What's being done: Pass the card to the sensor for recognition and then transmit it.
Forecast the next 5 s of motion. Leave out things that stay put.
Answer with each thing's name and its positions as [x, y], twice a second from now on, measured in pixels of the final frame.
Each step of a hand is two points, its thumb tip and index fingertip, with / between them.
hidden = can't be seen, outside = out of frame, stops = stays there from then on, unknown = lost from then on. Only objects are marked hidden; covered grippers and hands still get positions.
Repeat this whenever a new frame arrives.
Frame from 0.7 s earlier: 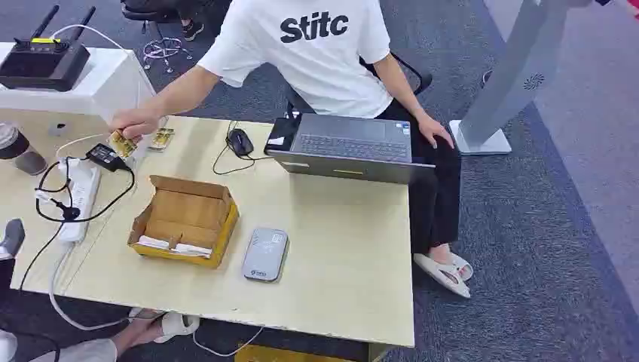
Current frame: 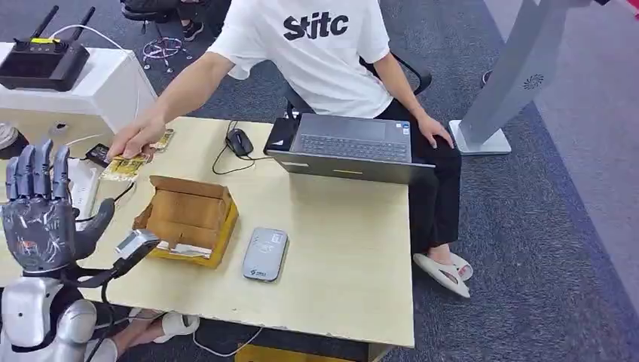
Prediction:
yellow printed card: [124, 167] [124, 180] [137, 192] [167, 205] [201, 217] [220, 229] [240, 240] [250, 245] [207, 215] [158, 179] [154, 159]
yellow printed card: [193, 251] [193, 251] [193, 251] [193, 251] [193, 251] [195, 242] [197, 234] stops
yellow cardboard box: [185, 223] [185, 223] [185, 223] [185, 223] [185, 223] [187, 214] [190, 205] stops
robot hand: [109, 202]/[64, 148] [115, 200]/[90, 170] [130, 201]/[120, 188] [158, 207]/[157, 198] [194, 220]/[194, 211] [213, 232]/[214, 222] [233, 245]/[235, 234] [243, 250]/[246, 238] [202, 221]/[207, 209] [152, 187]/[158, 175] [137, 180]/[138, 153]
human hand on the left: [127, 155]/[110, 156] [126, 169]/[110, 169] [143, 167]/[129, 166] [187, 141]/[178, 139] [194, 146]/[184, 151] [187, 148]/[177, 150] [180, 151]/[170, 148] [170, 151]/[160, 147] [172, 140]/[165, 136] [154, 145]/[145, 141] [156, 151]/[144, 149]
human hand on the right: [435, 146]/[452, 147] [435, 146]/[452, 147] [435, 146]/[452, 147] [434, 146]/[451, 147] [413, 157]/[425, 164] [413, 156]/[424, 163] stops

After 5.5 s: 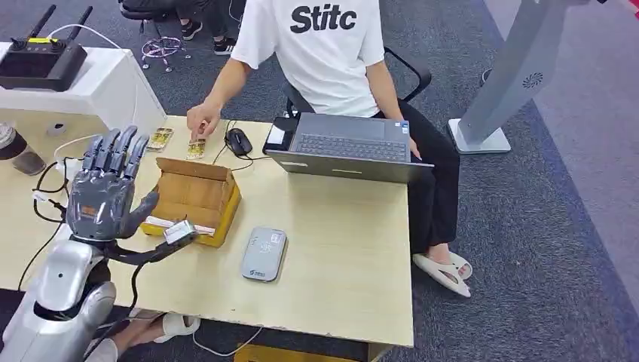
yellow printed card: [198, 230] [198, 230] [198, 230] [197, 230] [195, 231] [186, 235] [179, 237] [169, 228] [121, 181] [78, 120] [103, 96]
robot hand: [155, 195]/[146, 137] [156, 214]/[147, 151] [153, 224]/[148, 162] [159, 233]/[157, 174] [167, 243]/[170, 185] [170, 245]/[175, 204] [168, 241]/[173, 219] [160, 231]/[164, 216] [110, 186]/[113, 169] [63, 130]/[60, 108] [87, 112]/[77, 77]
human hand on the left: [206, 135]/[194, 138] [195, 149]/[186, 156] [189, 157]/[182, 166] [188, 158]/[181, 166] [187, 159]/[181, 167] [181, 161]/[175, 170] [178, 162]/[172, 172] [180, 162]/[173, 172] [167, 151]/[158, 160] [128, 119]/[122, 131] [93, 87]/[89, 105]

